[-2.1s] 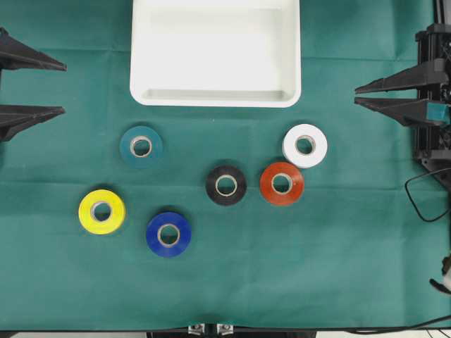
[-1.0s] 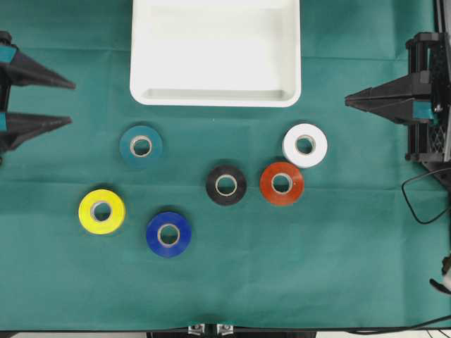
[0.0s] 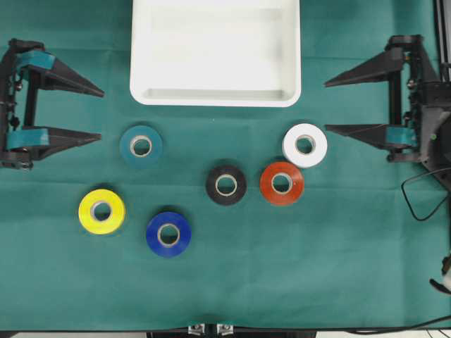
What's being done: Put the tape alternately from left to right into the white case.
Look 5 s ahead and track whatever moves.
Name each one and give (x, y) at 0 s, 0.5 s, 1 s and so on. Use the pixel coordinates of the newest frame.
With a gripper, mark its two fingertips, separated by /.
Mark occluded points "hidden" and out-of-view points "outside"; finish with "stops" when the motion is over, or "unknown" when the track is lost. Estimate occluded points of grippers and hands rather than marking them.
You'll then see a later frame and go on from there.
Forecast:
robot's left gripper: (103, 89)/(98, 144) (126, 101)/(123, 152) (132, 105)/(129, 155) (132, 105)/(130, 155) (133, 105)/(131, 155) (133, 104)/(131, 155) (132, 105)/(130, 155) (131, 104)/(129, 154) stops
robot's right gripper: (332, 133)/(329, 82) (295, 139)/(294, 90) (286, 140)/(285, 92) (286, 139)/(285, 92) (297, 160)/(295, 116) (294, 175)/(291, 131) (286, 181)/(284, 140) (282, 184)/(281, 146) (276, 187)/(275, 150) (273, 183)/(272, 156) (271, 175)/(271, 163)

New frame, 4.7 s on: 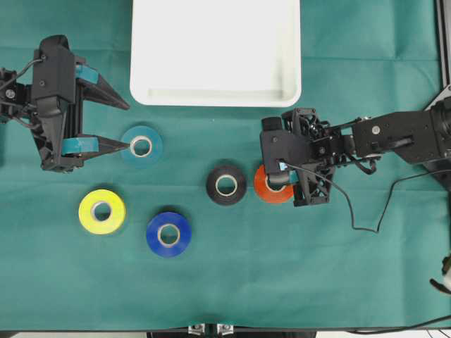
red tape roll: (275, 182) (274, 182) (271, 143) (268, 105) (267, 83) (266, 73) (262, 74) stops
robot's right gripper: (272, 176)/(271, 163) (271, 175)/(271, 162) (263, 159)/(263, 145) (264, 99)/(267, 86) (270, 65)/(274, 53) (266, 66)/(270, 54) (261, 68)/(268, 47) (260, 73)/(270, 43) (257, 70)/(267, 38) (256, 94)/(263, 60) (256, 139)/(257, 104)

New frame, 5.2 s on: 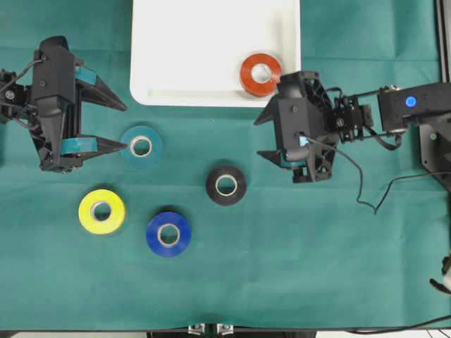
teal tape roll: (141, 146) (141, 146) (141, 146) (141, 146) (141, 146) (141, 146) (141, 146) (141, 146) (142, 145) (150, 136) (163, 87)
robot's left gripper: (126, 103)/(125, 152) (125, 104)/(125, 152) (125, 118)/(124, 165) (134, 141)/(134, 185) (138, 144)/(139, 186) (144, 139)/(145, 181) (149, 142)/(150, 182) (149, 158)/(149, 162) (146, 157)/(146, 160) (153, 150)/(152, 154) (165, 98)/(165, 101)
robot's right gripper: (259, 154)/(257, 119) (269, 167)/(269, 133) stops

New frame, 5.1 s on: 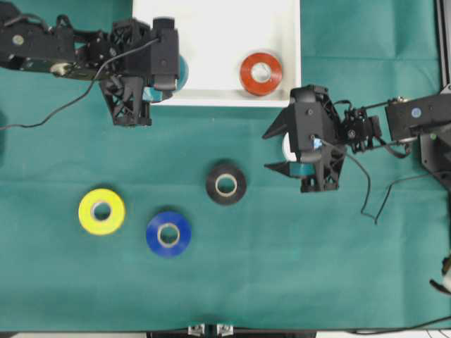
robot's left gripper: (171, 88)/(170, 92) (175, 79)/(175, 83) (175, 79)/(175, 83) (175, 60)/(175, 103) (175, 60)/(175, 103) (170, 75)/(166, 122) (152, 101)/(149, 147) (140, 114)/(140, 159) stops
robot's right gripper: (267, 170)/(267, 136) (269, 170)/(268, 137) (268, 170)/(268, 137) (270, 170)/(269, 137) (270, 170)/(269, 137) (270, 170)/(269, 137) (269, 170)/(269, 137) (269, 170)/(269, 137) (269, 170)/(269, 137) (267, 171)/(266, 137) (249, 174)/(249, 141)

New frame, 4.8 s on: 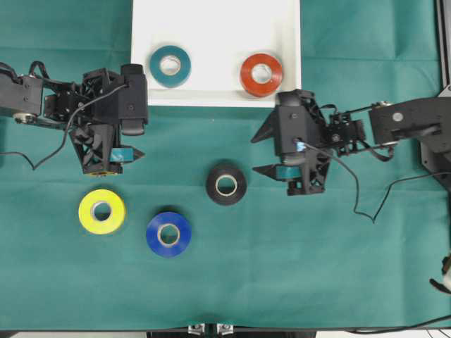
black tape roll: (226, 185) (226, 185) (226, 185) (226, 185) (226, 185) (227, 180) (224, 171) (231, 131) (240, 83) (249, 47) (259, 29)
robot's right gripper: (256, 172)/(256, 139) (243, 183)/(242, 150) (228, 187)/(227, 155) (226, 188)/(227, 157) (223, 183)/(225, 153) (224, 174)/(225, 162) (221, 166)/(221, 153) (219, 137)/(220, 123) (232, 68)/(237, 56) (255, 32)/(261, 21) (260, 21)/(266, 11)

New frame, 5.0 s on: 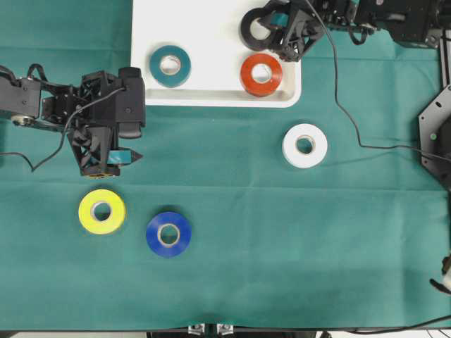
robot's left gripper: (141, 117)/(141, 161) (141, 117)/(141, 161) (141, 118)/(141, 162) (141, 119)/(140, 163) (141, 120)/(140, 164) (141, 121)/(140, 165) (140, 126)/(139, 170) (123, 157)/(120, 201) (112, 170)/(107, 215) (109, 174)/(105, 217) (109, 175)/(105, 217)
robot's right gripper: (260, 20)/(266, 10) (262, 20)/(269, 10) (256, 31)/outside (256, 31)/(275, 1) (252, 85)/(263, 48) (262, 148)/(264, 108) (265, 159)/(266, 119) stops

